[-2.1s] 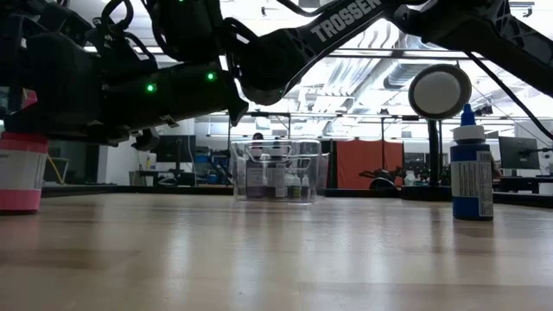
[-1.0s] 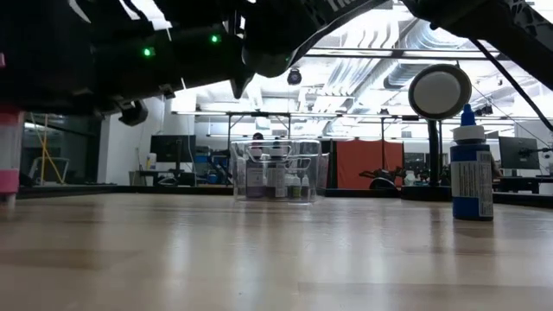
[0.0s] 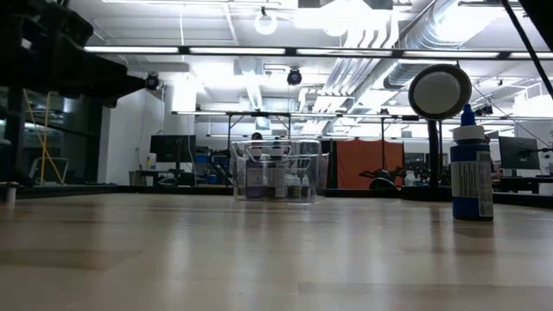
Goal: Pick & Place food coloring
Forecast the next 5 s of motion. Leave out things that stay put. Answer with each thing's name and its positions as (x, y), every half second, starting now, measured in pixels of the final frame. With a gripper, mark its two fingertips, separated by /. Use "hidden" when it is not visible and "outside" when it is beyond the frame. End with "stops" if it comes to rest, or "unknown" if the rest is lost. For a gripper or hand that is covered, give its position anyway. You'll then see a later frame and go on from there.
pink food coloring bottle: hidden hidden (212, 2) (231, 16) (264, 39) (296, 55) (314, 88) (312, 131) (301, 151) (301, 160) (304, 167)
robot's right gripper: outside outside outside (224, 1)/(231, 4) (246, 24)/(253, 27) (289, 37)/(293, 38) (308, 72)/(312, 74) (302, 118)/(307, 119) (290, 136)/(295, 137) (292, 145)/(297, 146) (293, 156)/(298, 157)

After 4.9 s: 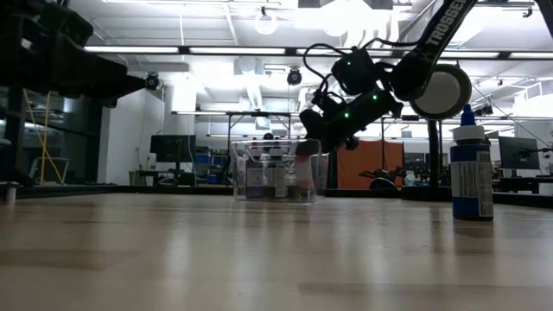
robot's right gripper: (294, 154)/(299, 155) (295, 157)/(301, 158) (296, 156)/(305, 157) (298, 146)/(309, 148) (312, 103)/(322, 107) (351, 48)/(357, 60) outside/(395, 16) (475, 14)/(454, 36) (484, 41)/(473, 62) (463, 94)/(485, 109) (456, 128)/(483, 138)

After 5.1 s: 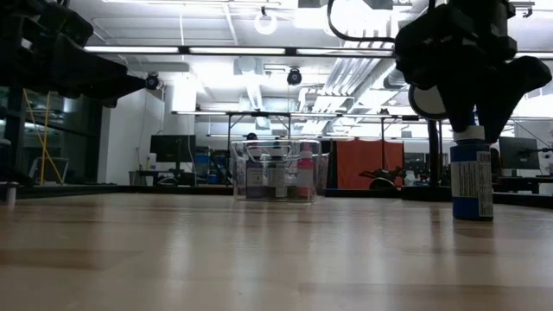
blue food coloring bottle: (471, 168) (471, 168) (472, 168) (461, 124) (424, 19) (357, 6) (304, 38) (300, 89) (304, 114) (305, 133) (305, 152)
robot's right gripper: (459, 133)/(486, 143) (459, 136)/(483, 144) (465, 137)/(478, 142) (462, 107)/(471, 113) outside outside (317, 13)/(319, 20) (307, 70)/(309, 73) (311, 96)/(313, 99) (307, 122)/(309, 125) (308, 137)/(310, 139)

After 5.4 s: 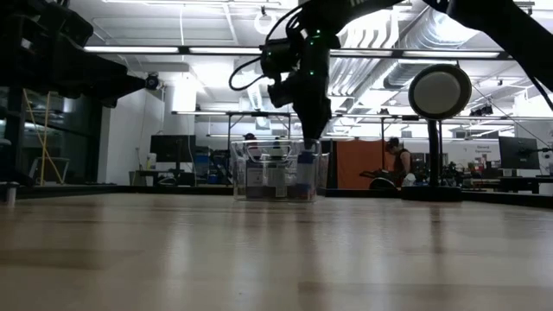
robot's right gripper: (309, 149)/(311, 151) (309, 149)/(311, 151) (306, 123)/(309, 126) (331, 20)/(330, 34) (382, 19)/(382, 21) (404, 54)/(404, 54) (439, 51)/(439, 51) (454, 15)/(454, 15) (457, 20)/(457, 20) (446, 73)/(446, 73) (446, 75)/(446, 75)

